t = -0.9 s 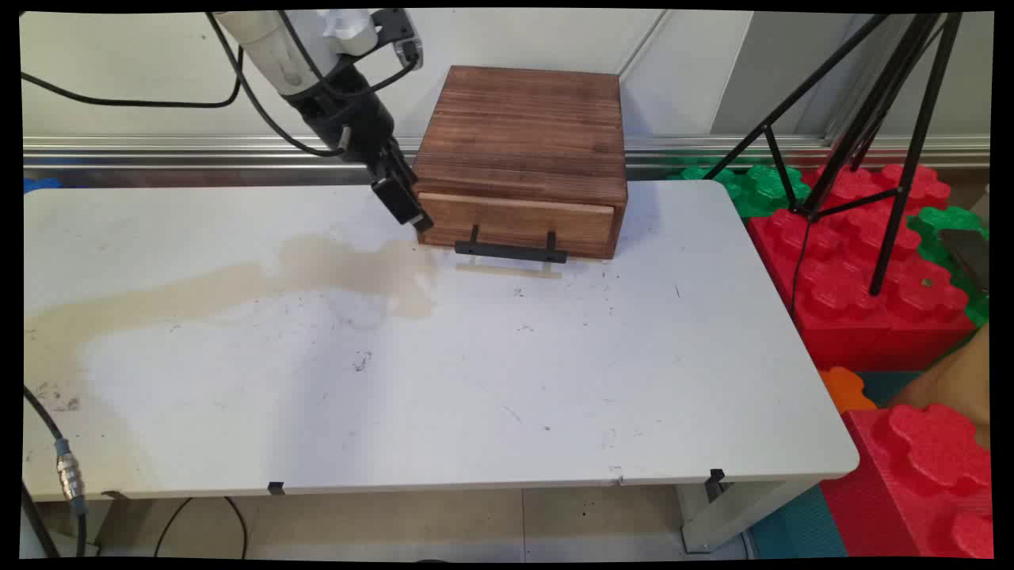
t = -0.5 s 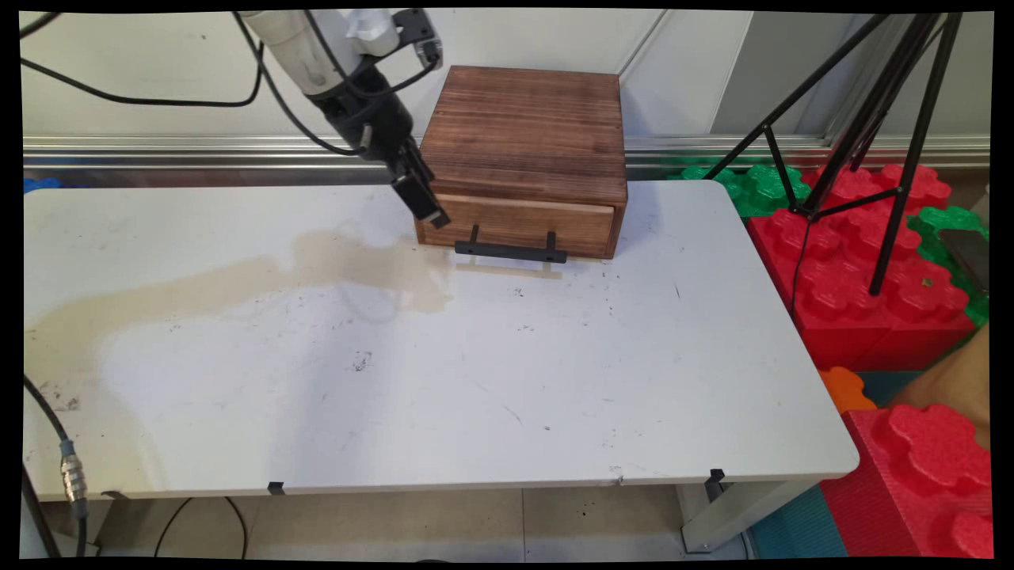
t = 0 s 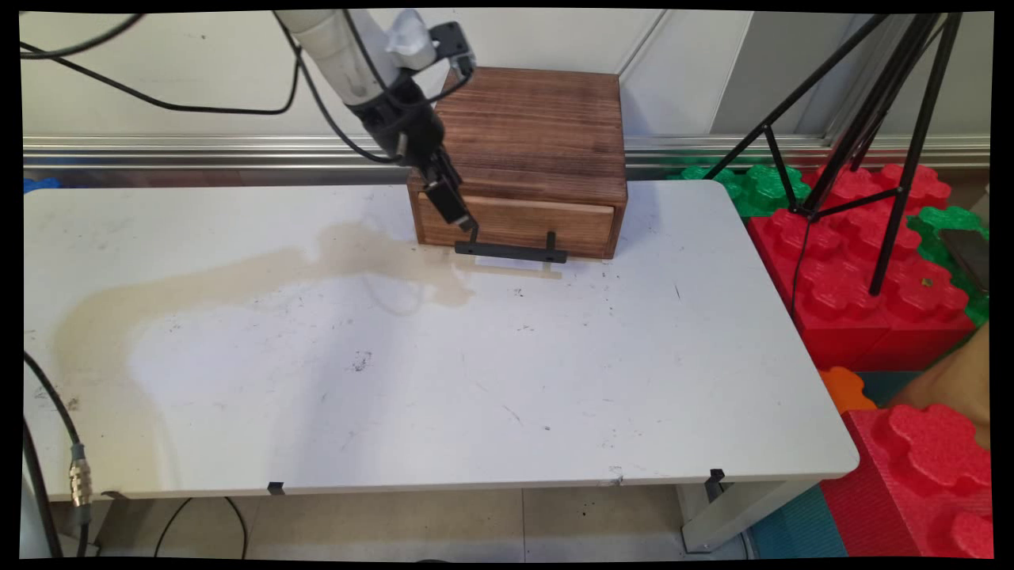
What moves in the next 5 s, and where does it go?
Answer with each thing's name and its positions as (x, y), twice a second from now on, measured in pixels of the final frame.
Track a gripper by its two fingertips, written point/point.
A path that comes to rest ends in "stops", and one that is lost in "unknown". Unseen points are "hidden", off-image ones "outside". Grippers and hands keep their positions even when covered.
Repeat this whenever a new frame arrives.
wooden drawer with black handle: (521, 181) (521, 181) (521, 181) (521, 181) (521, 181) (521, 181) (521, 183) (521, 188) (520, 195) (520, 203) (518, 212)
robot gripper: (469, 226)/(463, 195) (488, 245)/(483, 212) (498, 264)/(495, 230) (500, 275)/(499, 240) (499, 281)/(499, 246) (499, 288)/(499, 250) (500, 296)/(500, 254) (502, 305)/(502, 261) (505, 315)/(504, 270) (507, 325)/(505, 279) (503, 339)/(503, 291)

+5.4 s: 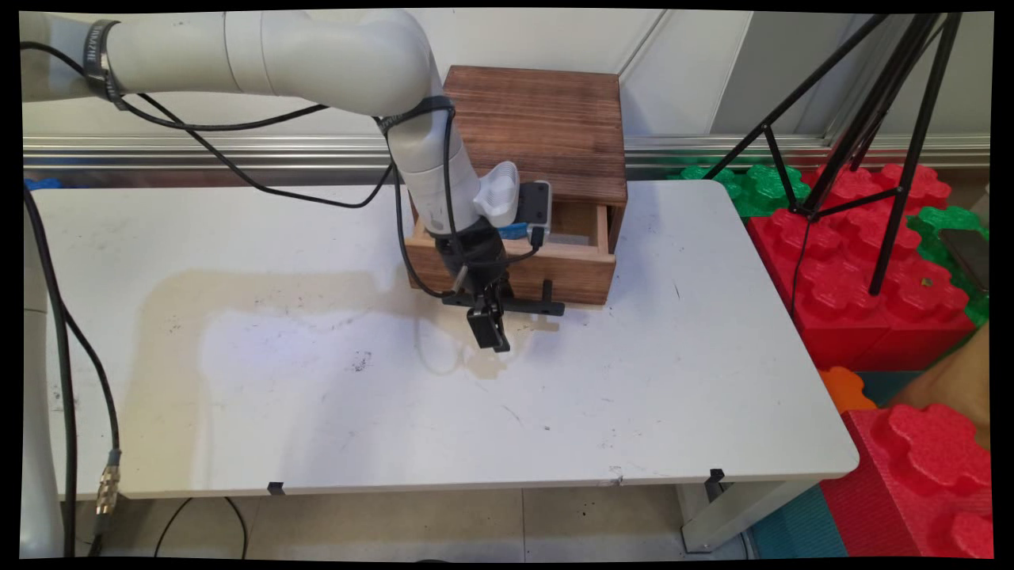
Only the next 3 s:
wooden drawer with black handle: (517, 218) (515, 227) (513, 239) (512, 248) (511, 257) (510, 265) (509, 273)
robot gripper: (501, 350)/(501, 301) (498, 365)/(498, 313) (489, 382)/(491, 327) (484, 396)/(486, 339) (480, 408)/(483, 349) (479, 420)/(482, 359) (477, 431)/(481, 369)

